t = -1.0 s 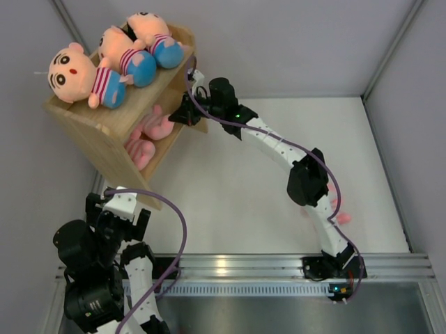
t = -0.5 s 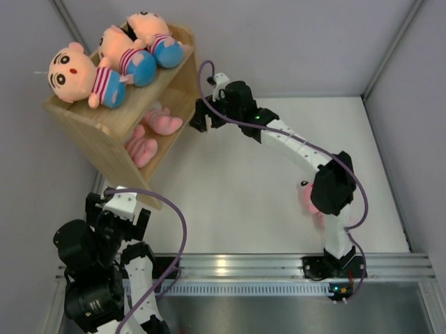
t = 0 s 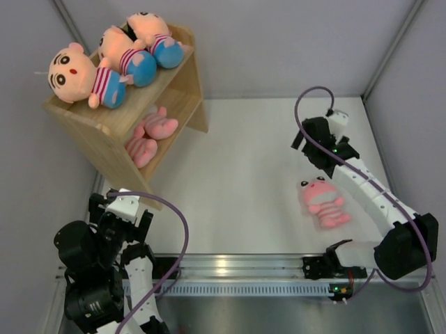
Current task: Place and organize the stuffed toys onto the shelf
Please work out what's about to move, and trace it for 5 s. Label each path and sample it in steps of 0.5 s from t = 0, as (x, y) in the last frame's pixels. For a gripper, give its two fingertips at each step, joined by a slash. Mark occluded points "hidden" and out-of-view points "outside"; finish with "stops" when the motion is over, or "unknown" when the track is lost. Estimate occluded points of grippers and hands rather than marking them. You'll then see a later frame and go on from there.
pink striped frog plush: (324, 202) (324, 202) (298, 185) (217, 179) (170, 184) (164, 181) (166, 179) (166, 179) (165, 178) (182, 164) (205, 125)
robot's left gripper: (116, 199)/(146, 209) (117, 201)/(147, 213) (121, 201)/(149, 213) (125, 197)/(156, 211) (132, 193)/(160, 207) (147, 199)/(148, 199) (150, 196)/(151, 197) (149, 195)/(151, 196) (148, 195)/(150, 196) (132, 187)/(162, 203) (83, 191)/(122, 192)
robot's right gripper: (301, 141)/(325, 152) (325, 182)/(344, 198) (314, 181)/(314, 182) (206, 152)/(206, 152) (163, 180)/(163, 180) (154, 185)/(170, 172) (207, 156)/(220, 143) (195, 174)/(203, 165) (192, 171)/(192, 171) (201, 163)/(202, 162) (237, 127)/(237, 128)

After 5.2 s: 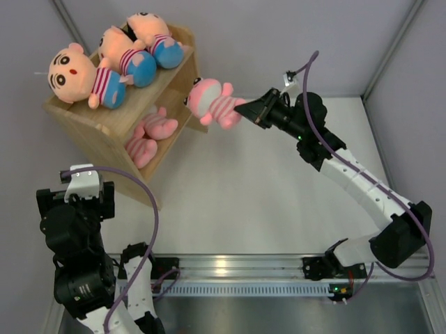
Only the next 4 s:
pink striped frog plush: (213, 102) (197, 88) (189, 88) (182, 88) (173, 91) stops
robot's left gripper: (56, 197)/(96, 191) (33, 192)/(75, 183) (34, 190)/(75, 181) (35, 189)/(77, 180) (37, 188)/(78, 180) (39, 189)/(80, 181) (56, 200)/(94, 194) (86, 212)/(119, 210) (92, 217)/(123, 215)
robot's right gripper: (237, 107)/(237, 108) (217, 94)/(217, 94) (210, 99)/(210, 99) (202, 90)/(202, 90) (192, 93)/(192, 93) (186, 95)/(199, 104) (225, 103)/(246, 103) (268, 152)/(292, 152) (265, 153)/(289, 153)

